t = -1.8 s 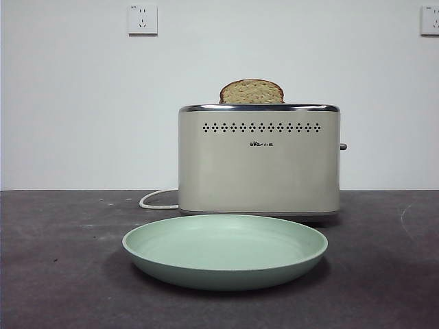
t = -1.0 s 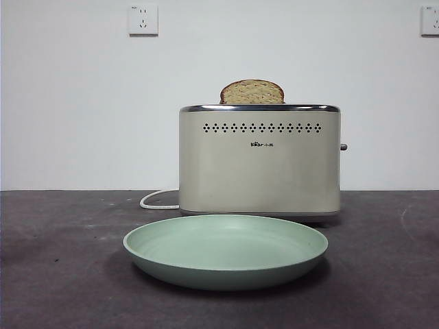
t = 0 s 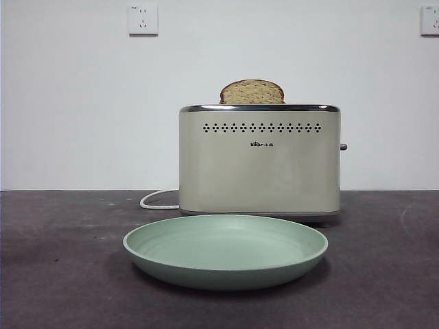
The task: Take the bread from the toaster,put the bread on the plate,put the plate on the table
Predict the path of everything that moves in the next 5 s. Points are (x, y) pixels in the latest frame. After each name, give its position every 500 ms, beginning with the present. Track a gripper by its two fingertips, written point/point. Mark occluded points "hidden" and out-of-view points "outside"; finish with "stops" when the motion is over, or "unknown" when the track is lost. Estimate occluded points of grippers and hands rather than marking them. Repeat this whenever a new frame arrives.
slice of bread: (252, 119) (252, 119) (252, 119) (252, 119) (252, 119) (252, 119) (253, 118) (258, 116) (259, 114) (259, 100) (247, 36)
left gripper: outside outside outside (156, 0)/(124, 11) (212, 33)/(179, 50) (243, 70)/(208, 82) (246, 88)/(221, 92) (238, 90)/(234, 89) (238, 88)/(235, 87) (237, 71)/(234, 70) outside

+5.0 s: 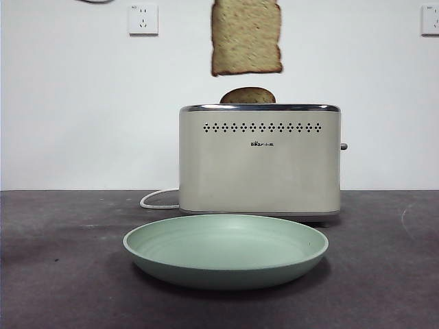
slice of bread: (246, 33) (199, 0) hidden hidden (22, 13) (29, 9) (29, 8) (30, 7) (41, 3) (54, 8) (107, 112)
pale green plate: (226, 251) (226, 251) (226, 251) (226, 251) (226, 251) (226, 251) (226, 251) (221, 250) (191, 214) (151, 175) (124, 156)
right gripper: outside outside outside (377, 19)/(423, 75) (319, 104)/(375, 154) (284, 192)/(336, 227) (289, 216)/(320, 233) (300, 234)/(310, 238) (280, 202)/(286, 203) (252, 160)/(258, 160) (231, 141)/(237, 142)

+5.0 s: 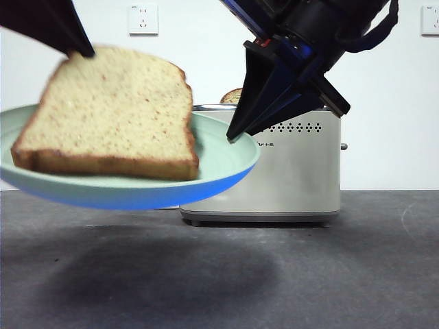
slice of bread: (110, 117) (114, 152) (118, 159) (188, 131) (253, 196) (280, 243) (277, 246) stops
pale green plate: (123, 156) (122, 166) (124, 167) (190, 137) (253, 200) (279, 247) (276, 252) stops
left gripper: (92, 55)/(77, 59) (114, 83)/(76, 108) (68, 25)/(24, 25) outside outside outside outside outside outside outside outside
right gripper: (230, 140)/(237, 141) (230, 141)/(237, 142) (233, 143)/(239, 144) (278, 121)/(284, 121) (328, 179)/(334, 180) (344, 226)/(359, 227) (337, 155)/(377, 173) (353, 0)/(403, 33) outside outside outside

